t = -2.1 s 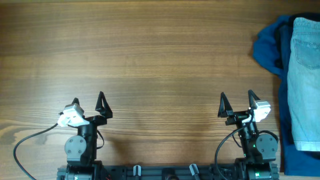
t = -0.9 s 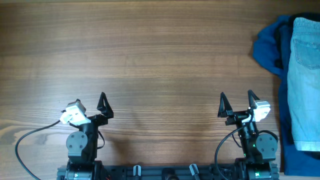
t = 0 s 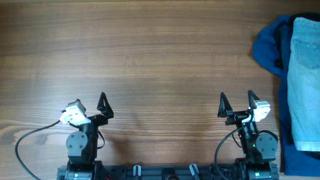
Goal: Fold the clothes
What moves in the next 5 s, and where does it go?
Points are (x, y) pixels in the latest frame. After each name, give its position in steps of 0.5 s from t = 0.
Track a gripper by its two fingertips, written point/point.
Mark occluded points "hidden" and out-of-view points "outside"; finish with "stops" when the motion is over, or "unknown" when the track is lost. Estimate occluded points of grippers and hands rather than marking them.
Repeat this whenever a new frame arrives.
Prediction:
light blue denim shorts: (306, 84) (306, 84) (306, 84) (306, 84) (306, 84) (306, 84) (306, 84) (306, 83) (306, 69) (205, 59) (158, 57)
robot's right gripper: (223, 93)/(248, 90) (223, 93)/(248, 90) (223, 93)/(248, 91) (236, 78)/(264, 75) (281, 3)/(313, 12) outside outside outside outside (121, 39)/(122, 39) (109, 56)/(123, 47)

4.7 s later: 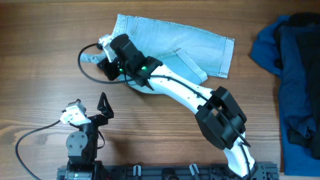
light blue denim shorts: (158, 57) (158, 57) (158, 57) (158, 57) (158, 58) (161, 67) (163, 70) stops
robot's right gripper: (98, 64)/(101, 62) (144, 34)/(158, 31) (169, 48)/(182, 47) (182, 54)/(182, 54) (202, 83)/(202, 83) (208, 115)/(214, 114) (208, 81)/(234, 85) (223, 77)/(231, 85) (219, 79)/(224, 90) (215, 83)/(218, 91) (214, 85)/(214, 87)

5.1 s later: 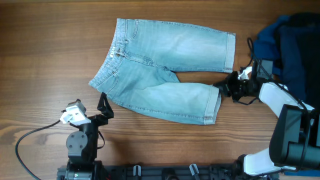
light blue denim shorts: (163, 69) (163, 69) (163, 69) (163, 69) (165, 68) (170, 67) (176, 66) (181, 66) stops
robot's left gripper: (80, 100)/(102, 93) (80, 100)/(102, 93) (80, 100)/(102, 93) (80, 100)/(102, 93) (80, 100)/(102, 93) (80, 100)/(102, 93) (80, 100)/(102, 93) (80, 100)/(102, 93) (80, 100)/(102, 93) (73, 97)/(98, 90) (88, 63)/(107, 58)
robot's right gripper: (215, 85)/(215, 85) (227, 82)/(227, 82) (227, 88)/(231, 90) (218, 90)/(222, 93) (223, 92)/(223, 92) (236, 87)/(236, 87) (245, 81)/(245, 81) (253, 73)/(258, 75) (244, 50)/(264, 61) stops

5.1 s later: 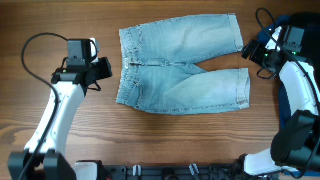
light blue denim shorts: (182, 66) (182, 66) (182, 66) (180, 66) (169, 72) (169, 72) (169, 72) (169, 72) (169, 72) (170, 71) (172, 70)
robot's left gripper: (98, 68)/(109, 65) (111, 96)/(123, 92) (114, 100)/(123, 97) (116, 99)/(116, 99) (99, 91)/(115, 81) (104, 75)/(122, 64) stops
robot's right gripper: (244, 50)/(264, 60) (244, 50)/(264, 60) (244, 50)/(264, 60) (244, 50)/(264, 60) (244, 50)/(264, 60) (246, 42)/(267, 51) (235, 67)/(249, 77) (228, 74)/(238, 80) (230, 78)/(240, 84) (234, 75)/(234, 75) (240, 55)/(242, 56)

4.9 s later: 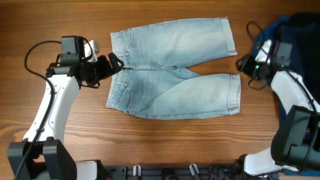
robot's right gripper: (237, 61)/(247, 66) (217, 76)/(217, 76) (224, 68)/(224, 68) (226, 83)/(226, 83) (235, 79)/(235, 79) (232, 43)/(232, 43) (223, 53)/(223, 53) (226, 59)/(226, 59) (237, 64)/(238, 64) (232, 97)/(233, 97) (217, 103)/(219, 104)

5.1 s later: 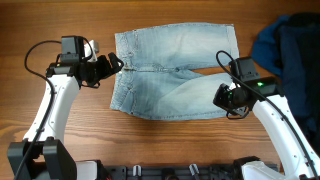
light blue denim shorts: (175, 71) (175, 71) (175, 71) (175, 71) (175, 71) (175, 71) (175, 71) (175, 71) (175, 73) (173, 72) (170, 66)
robot's left gripper: (104, 74)/(123, 64) (104, 74)/(123, 64) (104, 74)/(123, 64) (103, 74)/(122, 64) (97, 107)/(117, 93) (105, 112)/(117, 102) (117, 109)/(126, 102) (116, 112)/(126, 104) (120, 113)/(120, 113) (114, 120)/(115, 120) (108, 79)/(108, 79)
robot's right gripper: (214, 101)/(223, 106) (224, 105)/(235, 114) (224, 106)/(233, 115) (224, 113)/(226, 115) (224, 112)/(226, 114) (224, 112)/(226, 114) (223, 111)/(226, 114) (224, 112)/(225, 113) (226, 115)/(226, 116) (236, 111)/(236, 111) (234, 65)/(234, 65)

